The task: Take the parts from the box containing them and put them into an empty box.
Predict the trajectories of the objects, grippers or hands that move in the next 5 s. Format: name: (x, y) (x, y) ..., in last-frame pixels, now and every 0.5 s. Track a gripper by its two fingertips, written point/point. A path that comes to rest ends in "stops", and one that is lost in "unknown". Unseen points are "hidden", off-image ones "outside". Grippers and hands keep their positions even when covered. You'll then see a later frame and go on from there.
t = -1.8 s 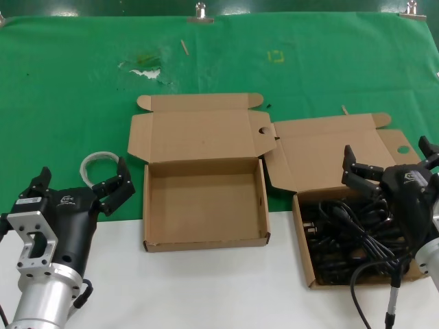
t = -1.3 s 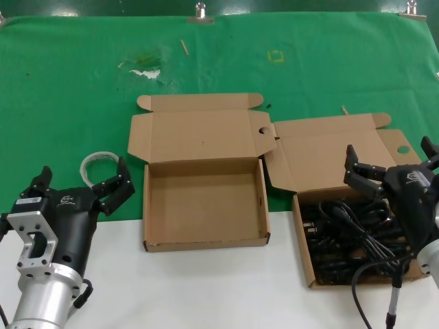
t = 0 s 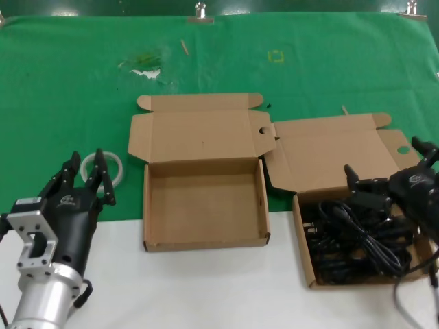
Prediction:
bundled black power cord: (364, 239) (364, 239) (364, 239) (364, 239) (364, 239) (364, 239) (362, 238) (360, 237) (360, 227) (359, 209) (344, 175)
robot's left gripper: (75, 155)/(99, 152) (83, 152)/(91, 151) stops
robot's right gripper: (347, 168)/(411, 141) (359, 196)/(405, 147) (392, 247)/(424, 193) (378, 278)/(398, 219) (367, 270)/(387, 213) (364, 272)/(381, 220) (362, 262)/(372, 230) (360, 250)/(365, 234) (363, 235)/(366, 226) (369, 217)/(372, 208) (352, 179)/(355, 171)

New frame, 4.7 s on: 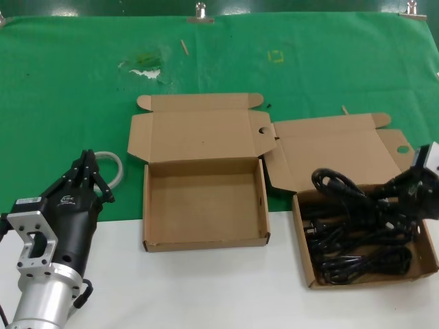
bundled black power cord: (358, 202) (335, 158) (286, 154) (250, 162) (217, 173) (211, 184) (204, 195) (208, 181) stops
robot's left gripper: (84, 152)/(90, 152) (84, 152)/(90, 152) (84, 152)/(90, 152) (84, 152)/(90, 152) (84, 152)/(90, 152) (84, 152)/(90, 152) (84, 152)/(90, 152) (84, 152)/(90, 152) (84, 152)/(90, 152) (83, 152)/(91, 151) (75, 154)/(98, 152)
robot's right gripper: (366, 205)/(369, 197) (341, 165)/(343, 157) (295, 158)/(296, 150) (251, 165)/(251, 156) (226, 181)/(226, 172) (211, 198)/(211, 189) (213, 202)/(213, 193) (219, 186)/(219, 173) (222, 186)/(224, 157) (224, 192)/(229, 145) (227, 186)/(247, 133)

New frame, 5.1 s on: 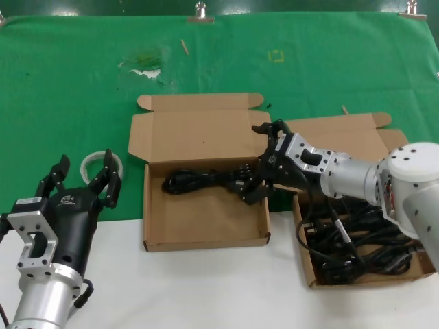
robot's left gripper: (71, 156)/(102, 152) (58, 161)/(113, 154) (50, 166)/(119, 157) stops
robot's right gripper: (229, 184)/(254, 131) (246, 172)/(285, 128) (276, 162)/(328, 129) (318, 154)/(383, 135) (343, 150)/(413, 139) stops

